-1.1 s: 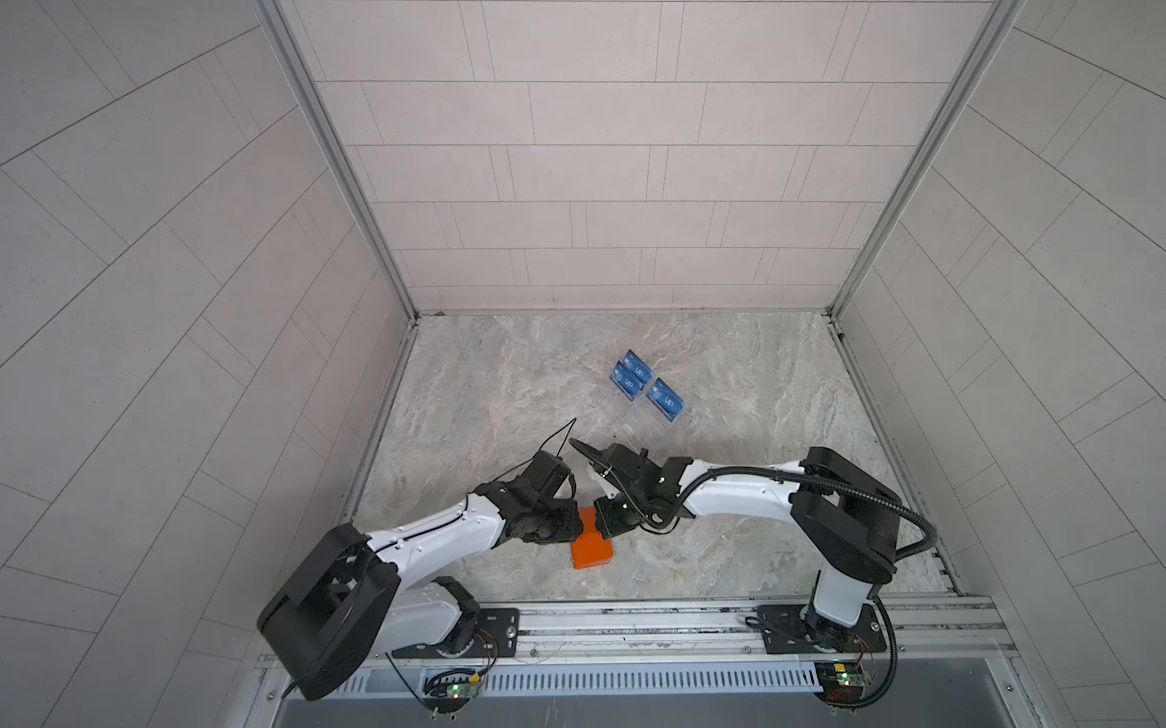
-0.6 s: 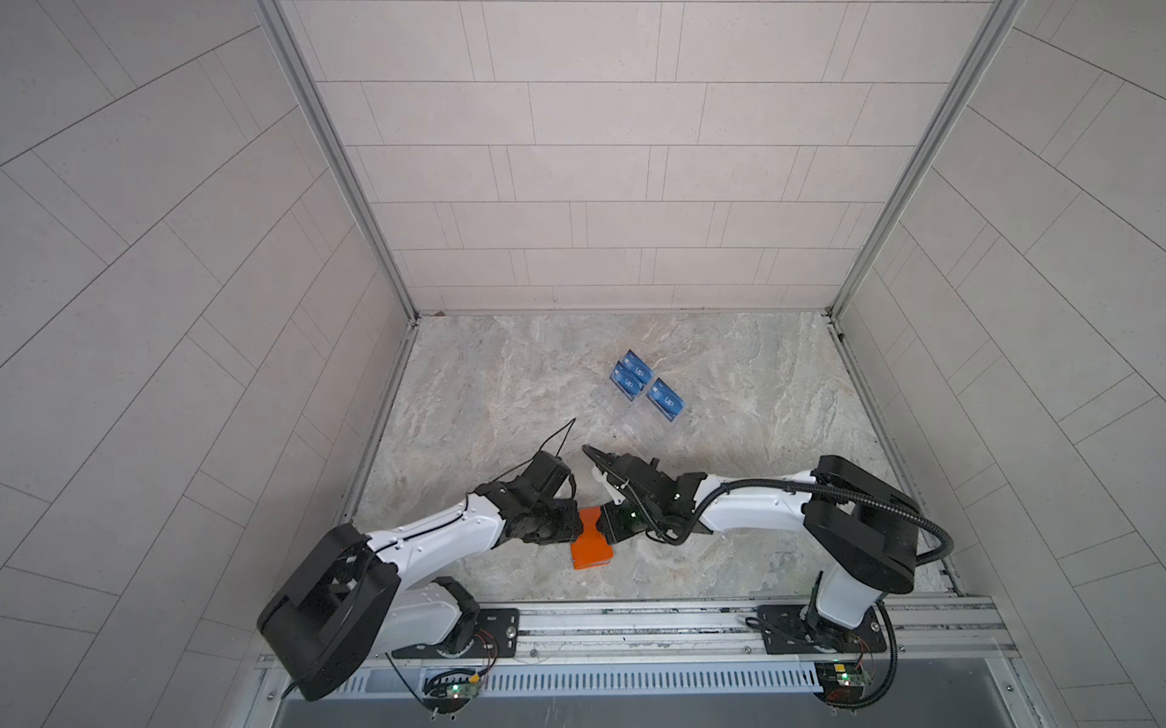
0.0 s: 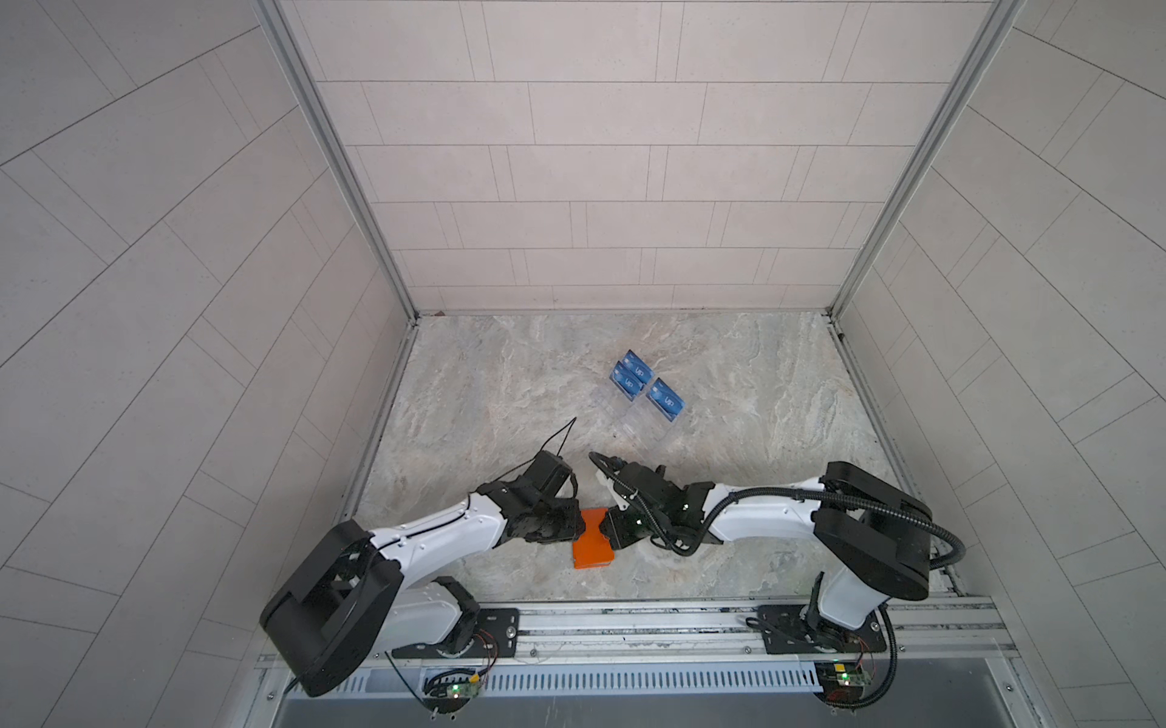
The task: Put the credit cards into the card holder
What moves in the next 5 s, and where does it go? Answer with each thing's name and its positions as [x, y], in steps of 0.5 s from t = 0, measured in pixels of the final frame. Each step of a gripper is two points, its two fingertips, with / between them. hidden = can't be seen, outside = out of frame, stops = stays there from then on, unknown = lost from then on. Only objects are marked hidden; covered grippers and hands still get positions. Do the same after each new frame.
left gripper: [583, 533]/[583, 524] [583, 533]/[583, 524] [585, 531]/[585, 522] [587, 531]/[587, 522] [587, 532]/[587, 522] [587, 532]/[587, 523] [587, 533]/[587, 524] [586, 533]/[586, 524] [576, 522]/[565, 515] [550, 487]/[506, 487] [524, 457]/[453, 463]
right gripper: [607, 539]/[601, 528] [607, 539]/[601, 528] [609, 541]/[603, 530] [610, 543]/[605, 533] [610, 544]/[605, 533] [611, 545]/[606, 535] [612, 546]/[606, 536] [616, 551]/[610, 540] [631, 534]/[635, 523] [666, 471]/[702, 465] [701, 419]/[765, 418]

